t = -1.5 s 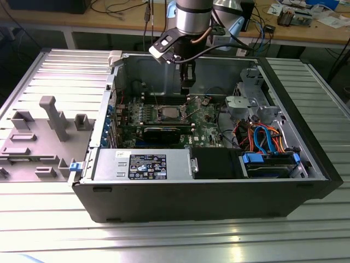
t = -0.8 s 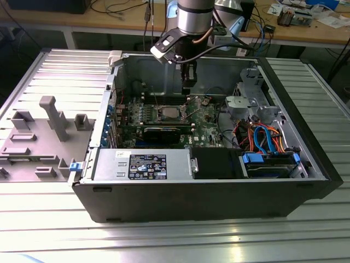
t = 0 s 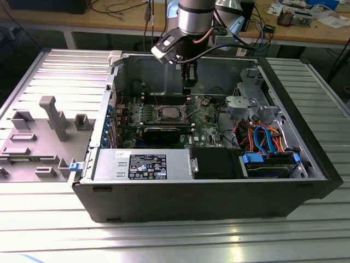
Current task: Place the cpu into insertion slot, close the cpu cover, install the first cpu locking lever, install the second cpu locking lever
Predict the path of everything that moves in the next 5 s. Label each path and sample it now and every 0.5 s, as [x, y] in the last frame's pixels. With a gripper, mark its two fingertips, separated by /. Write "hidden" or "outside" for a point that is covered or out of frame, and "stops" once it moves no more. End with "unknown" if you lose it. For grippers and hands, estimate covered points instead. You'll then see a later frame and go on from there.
gripper: [186, 94]/[186, 94] [186, 94]/[186, 94] [186, 94]/[186, 94] [187, 94]/[187, 94] [187, 94]/[187, 94] [188, 94]/[188, 94] [190, 94]/[190, 94] [191, 95]/[191, 95] [193, 96]/[193, 96] stops

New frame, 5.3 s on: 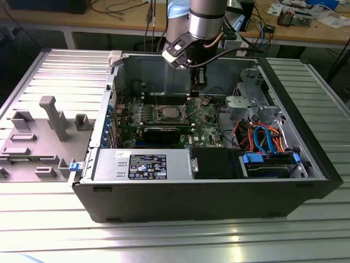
gripper: [194, 97]/[194, 97] [195, 97]/[195, 97] [195, 97]/[195, 97] [196, 97]/[196, 97] [196, 97]/[196, 97] [197, 97]/[197, 97] [198, 97]/[198, 97] [199, 97]/[199, 97] stops

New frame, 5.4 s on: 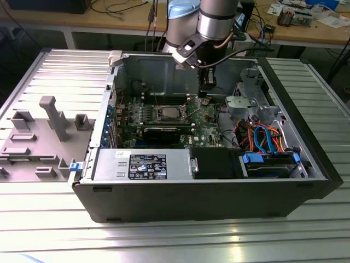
gripper: [202, 97]/[202, 97] [202, 97]/[202, 97] [204, 97]/[204, 97] [206, 97]/[206, 97] [206, 97]/[206, 97] [207, 97]/[207, 97] [208, 97]/[208, 97] stops

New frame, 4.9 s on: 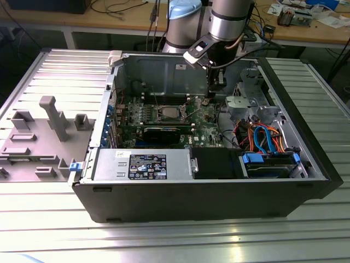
gripper: [210, 97]/[210, 97] [210, 99]/[210, 99] [209, 102]/[209, 102] [205, 104]/[205, 103] [203, 104]/[203, 103] stops

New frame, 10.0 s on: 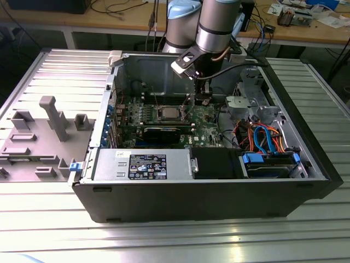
gripper: [197, 105]/[197, 104] [197, 105]/[197, 105] [196, 105]/[196, 105] [196, 105]/[196, 105] [195, 105]/[195, 105] [194, 105]/[194, 105] [193, 105]/[193, 105] [193, 105]/[193, 105] stops

